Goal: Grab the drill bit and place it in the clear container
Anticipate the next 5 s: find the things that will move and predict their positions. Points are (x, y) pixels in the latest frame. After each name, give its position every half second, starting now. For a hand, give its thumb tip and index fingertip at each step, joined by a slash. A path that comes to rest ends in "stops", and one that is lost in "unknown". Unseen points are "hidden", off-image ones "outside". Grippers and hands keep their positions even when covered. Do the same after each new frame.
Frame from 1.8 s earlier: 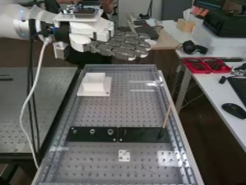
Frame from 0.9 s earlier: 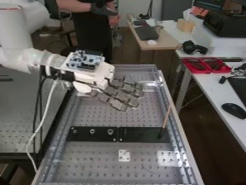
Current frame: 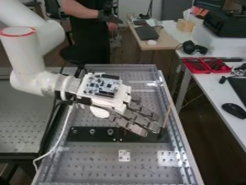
five-fingered robot hand: (131, 102)/(140, 103) (138, 107)/(146, 108) (143, 112)/(151, 112) (146, 116)/(154, 116) (147, 120)/(155, 120) (148, 124)/(155, 123) (149, 126)/(156, 125) (149, 128)/(156, 128) stops
human hand in black glove on the left: (118, 20)/(123, 23) (120, 22)/(125, 24) (121, 24)/(127, 26) (121, 25)/(126, 28) (120, 27)/(124, 29) (119, 29)/(123, 31) (119, 30)/(124, 32) stops
bare human hand on the right: (117, 25)/(115, 29) (117, 27)/(115, 31) (117, 29)/(115, 32) (117, 30)/(114, 34) outside outside outside outside outside outside outside

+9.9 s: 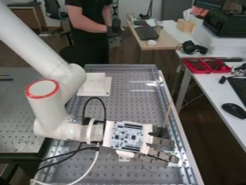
five-fingered robot hand: (150, 130)/(155, 130) (151, 110)/(157, 109) (152, 90)/(159, 89) (150, 67)/(156, 66) (146, 53)/(151, 51) (145, 57)/(151, 55) (147, 67)/(153, 66) (146, 71)/(156, 66) (145, 60)/(159, 55) (143, 51)/(160, 47) (140, 48)/(159, 46)
human hand in black glove on the left: (120, 32)/(125, 34) (121, 22)/(126, 24) (122, 12)/(128, 13) (123, 5)/(128, 6) (122, 5)/(128, 7) (123, 10)/(128, 12) (124, 15)/(129, 17) (124, 15)/(129, 17) (122, 8)/(128, 10) outside outside
bare human hand on the right: outside outside outside (119, 24)/(116, 28) (119, 22)/(117, 26) (121, 21)/(118, 26) (120, 22)/(118, 27) (122, 24)/(121, 28) (133, 29)/(137, 30) (139, 32)/(147, 30) (141, 32)/(148, 29)

